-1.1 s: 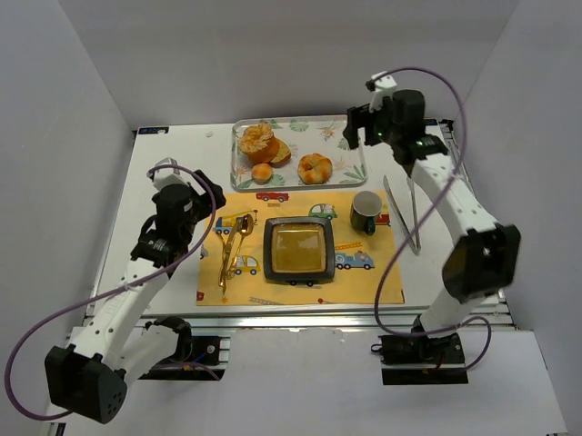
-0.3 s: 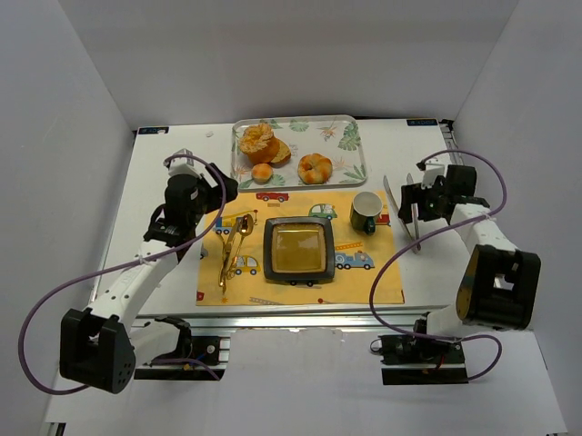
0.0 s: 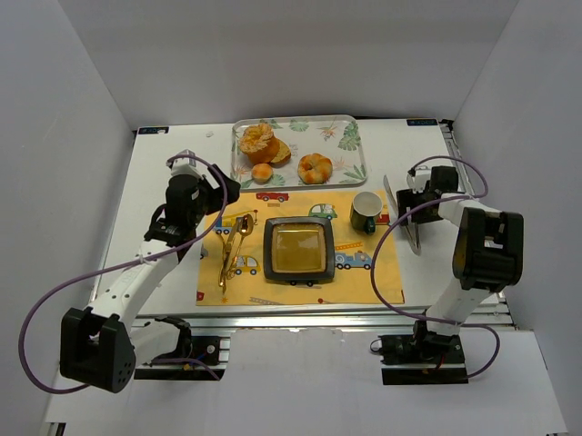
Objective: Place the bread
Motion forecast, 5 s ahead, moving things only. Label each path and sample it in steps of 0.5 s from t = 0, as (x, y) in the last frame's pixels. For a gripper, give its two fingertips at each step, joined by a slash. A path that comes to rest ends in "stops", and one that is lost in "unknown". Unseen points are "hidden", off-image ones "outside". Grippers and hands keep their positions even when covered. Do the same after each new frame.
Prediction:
metal tongs: (405, 213) (407, 209) (375, 150) (332, 154) (321, 155) (314, 156) (311, 159) (318, 154) (335, 162) (347, 232) (358, 238)
flat bread slice: (277, 152) (277, 152) (277, 152) (277, 152) (277, 152) (277, 152) (278, 151) (281, 141) (286, 148) (286, 237) (296, 249)
robot's left gripper: (215, 193)/(238, 184) (211, 201)/(233, 191) (207, 200)/(230, 190) (205, 197)/(227, 186) (203, 200)/(225, 187) (204, 201)/(225, 188) (204, 203)/(225, 190) (203, 202)/(225, 189) (202, 200)/(223, 188) stops
robot's right gripper: (400, 222)/(421, 218) (410, 218)/(410, 218) (381, 150)/(389, 147) (327, 161)/(332, 163) (317, 156)/(323, 162) (311, 159)/(318, 165) (307, 163)/(313, 168) (318, 158)/(319, 159) (335, 162)/(336, 161) (351, 245)/(352, 244) (352, 246)/(357, 239)

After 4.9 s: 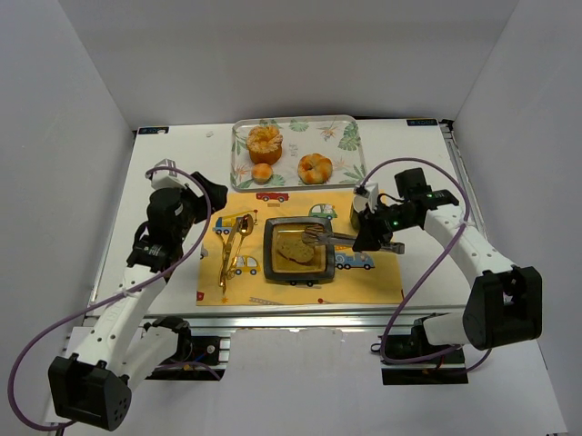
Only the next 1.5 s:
metal tongs: (352, 241) (379, 228) (405, 214) (418, 212)
robot's left gripper: (203, 198)/(225, 187) (204, 196)/(224, 186) (215, 194)/(225, 190) (213, 197)/(231, 189)
robot's right gripper: (352, 248)/(357, 242) (355, 229)/(355, 229) (413, 195)/(414, 195) (410, 216)/(435, 217)

